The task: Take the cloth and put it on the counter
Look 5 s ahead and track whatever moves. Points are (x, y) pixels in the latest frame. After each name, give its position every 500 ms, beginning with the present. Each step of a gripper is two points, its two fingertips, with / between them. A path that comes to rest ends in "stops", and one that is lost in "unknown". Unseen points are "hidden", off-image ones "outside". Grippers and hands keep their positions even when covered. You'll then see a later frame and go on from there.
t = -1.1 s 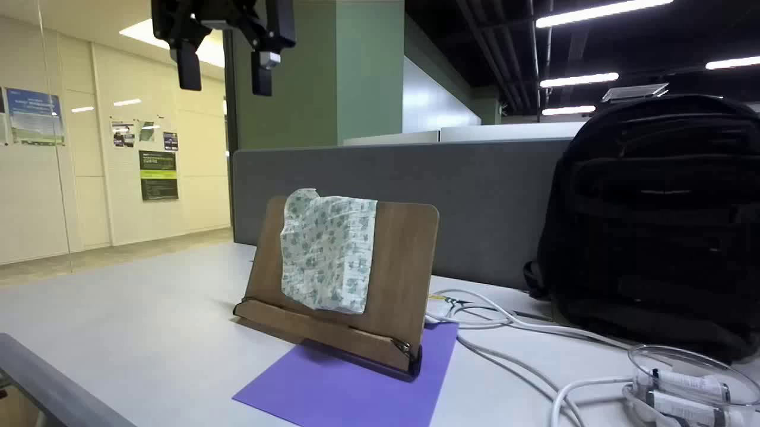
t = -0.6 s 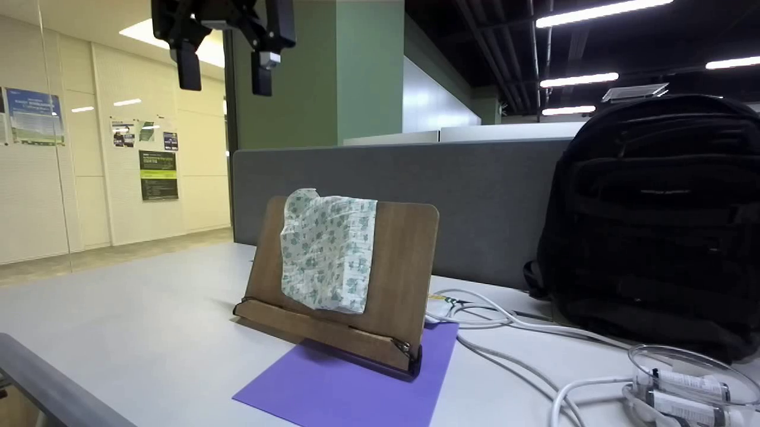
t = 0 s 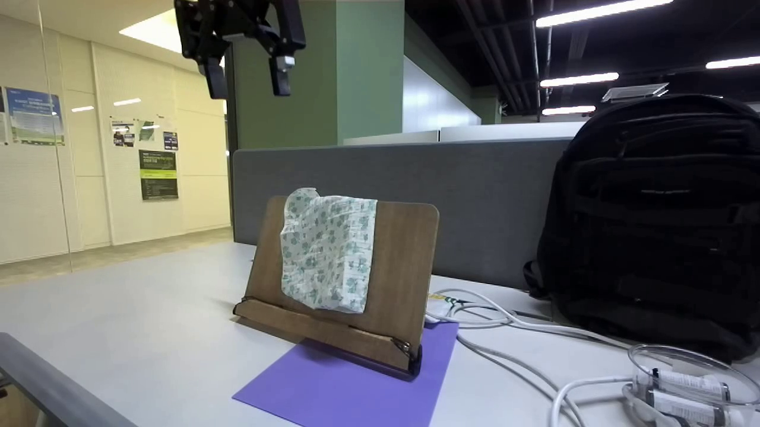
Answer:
white cloth with green floral print: (328, 250) (328, 250) (328, 250) (328, 250) (328, 250) (328, 251) (328, 251) (325, 239) (317, 224) (298, 243) (239, 299)
gripper: (282, 95)/(224, 99) (303, 125)/(260, 130) (320, 153)/(288, 152) (324, 174)/(301, 171) (317, 185)/(299, 181) (315, 197)/(306, 194) (313, 197)/(313, 197) (316, 152)/(315, 152) (326, 92)/(325, 92) (262, 105)/(262, 105) (240, 148)/(240, 148)

